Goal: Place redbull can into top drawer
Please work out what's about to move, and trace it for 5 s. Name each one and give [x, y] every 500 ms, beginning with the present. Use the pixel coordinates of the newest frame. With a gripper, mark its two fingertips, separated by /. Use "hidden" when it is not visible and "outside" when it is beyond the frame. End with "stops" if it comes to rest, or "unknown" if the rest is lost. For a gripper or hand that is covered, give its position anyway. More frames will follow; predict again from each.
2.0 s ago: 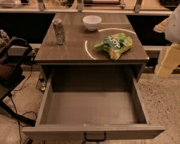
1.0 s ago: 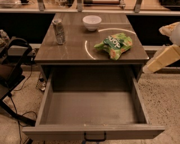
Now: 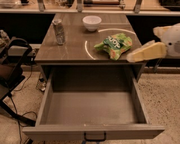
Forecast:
silver Red Bull can: [59, 32] [59, 32] [59, 32] [59, 32] [59, 32] [59, 32] [59, 32] [58, 32] [55, 32] [54, 32] [53, 33]
robot gripper: [129, 58]/[154, 30] [97, 47]/[124, 23] [72, 39]/[101, 19] [68, 37]/[98, 17] [58, 32]/[88, 13] [50, 30]/[79, 13] [44, 32]/[71, 15] [42, 31]/[65, 17] [44, 29]/[56, 21] [45, 27]/[53, 22] [44, 27]/[52, 22]

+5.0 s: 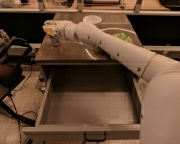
silver Red Bull can: [53, 33] [58, 31] [64, 35] [71, 42] [77, 49] [79, 47] [85, 40] [93, 51] [97, 65] [99, 75] [90, 82]
robot gripper: [44, 27]/[52, 22] [49, 25]/[58, 20] [56, 29]/[65, 24] [63, 37]/[72, 32] [69, 45]/[80, 39] [71, 43]/[82, 37] [76, 35]/[88, 29] [85, 46]/[96, 39] [90, 62]/[99, 54] [93, 72]/[101, 64] [85, 80]/[92, 72]

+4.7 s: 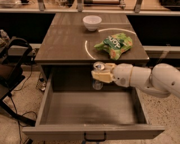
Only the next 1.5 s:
silver Red Bull can: [98, 76] [86, 85] [78, 91] [73, 96]
robot gripper: [93, 73]/[101, 65] [81, 84]/[87, 75] [73, 91]/[78, 82] [67, 97]/[71, 87]

